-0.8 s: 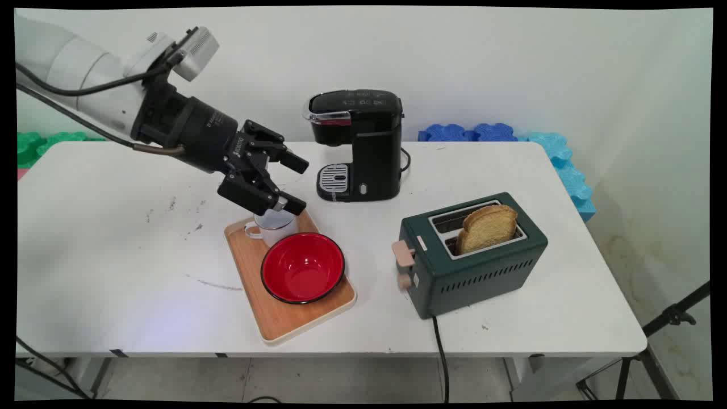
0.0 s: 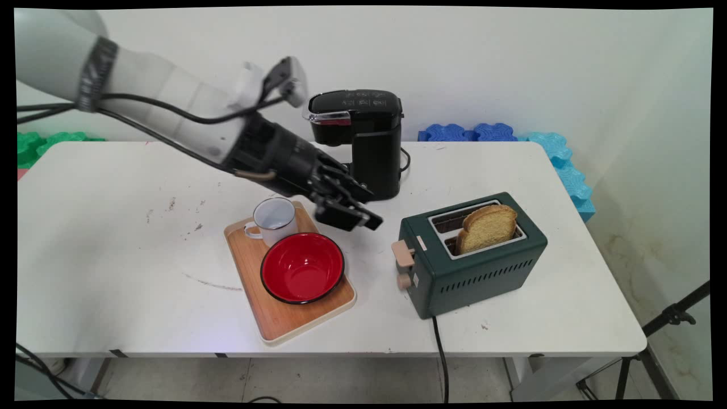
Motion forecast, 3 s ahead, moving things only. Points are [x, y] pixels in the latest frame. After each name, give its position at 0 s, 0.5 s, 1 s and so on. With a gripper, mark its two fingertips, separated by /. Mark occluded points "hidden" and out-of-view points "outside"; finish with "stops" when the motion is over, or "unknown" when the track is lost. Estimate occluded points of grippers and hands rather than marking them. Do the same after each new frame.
pink toaster lever: [402, 253] [402, 253] [402, 253] [402, 254] [402, 258] [402, 264] [402, 270]
black robot gripper: [378, 224]/[373, 197] [395, 231]/[397, 220] [402, 239]/[407, 235] [404, 247]/[410, 243] [406, 254]/[411, 249] [406, 259]/[411, 254] [406, 265]/[411, 259]

